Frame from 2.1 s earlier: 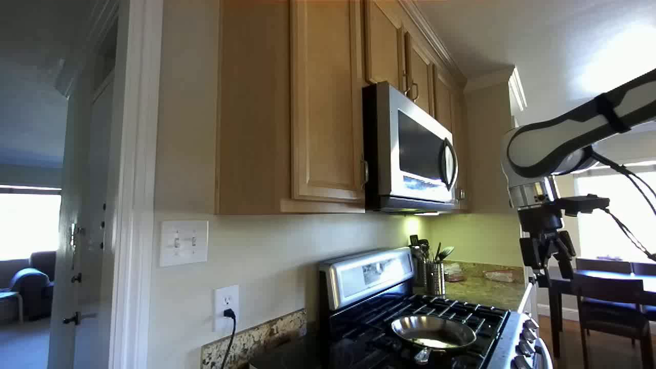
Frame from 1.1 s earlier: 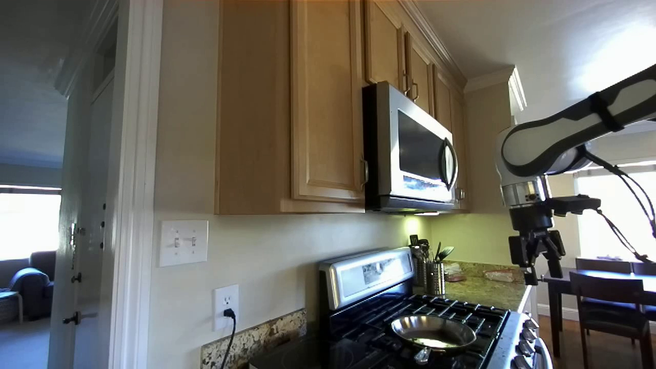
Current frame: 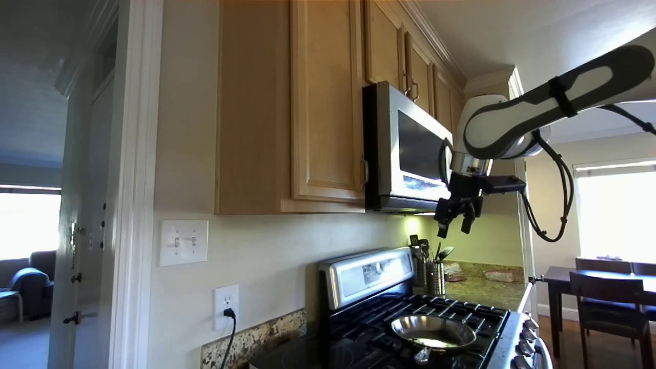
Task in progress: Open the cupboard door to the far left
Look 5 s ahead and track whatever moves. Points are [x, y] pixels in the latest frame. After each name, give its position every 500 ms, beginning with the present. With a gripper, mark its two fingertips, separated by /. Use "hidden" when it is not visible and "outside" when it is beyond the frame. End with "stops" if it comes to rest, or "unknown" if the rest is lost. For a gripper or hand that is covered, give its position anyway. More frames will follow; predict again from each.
gripper: [464, 232]/[443, 237] [459, 227]/[438, 232] [424, 202]/[404, 203] [398, 186]/[379, 187] [385, 179]/[366, 180] [380, 178]/[363, 177] [381, 178]/[372, 178] [380, 176]/[364, 177] [377, 175]/[358, 176] [375, 178]/[358, 180] [367, 179]/[355, 180]

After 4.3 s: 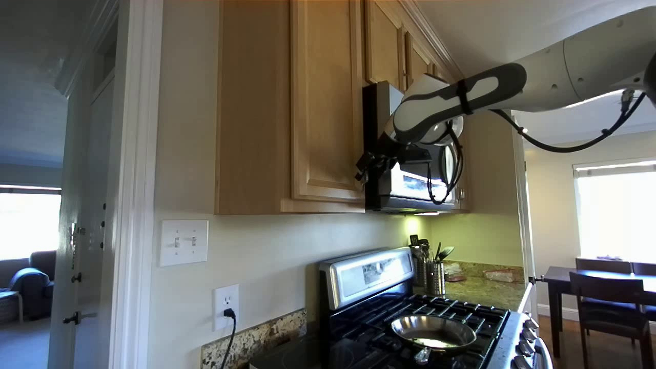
tall wooden cupboard door: [328, 100] [328, 100] [328, 100] [329, 100] [334, 100] [345, 100] [355, 98] stops
gripper: [376, 178]/[358, 180] [371, 178]/[355, 179] [366, 180]/[355, 181] [366, 179]/[357, 180] [378, 178]/[374, 179] [401, 173]/[399, 173] [426, 165]/[425, 165] [460, 178]/[462, 178] [474, 192]/[474, 193] [447, 181]/[439, 181] [411, 182]/[401, 183]

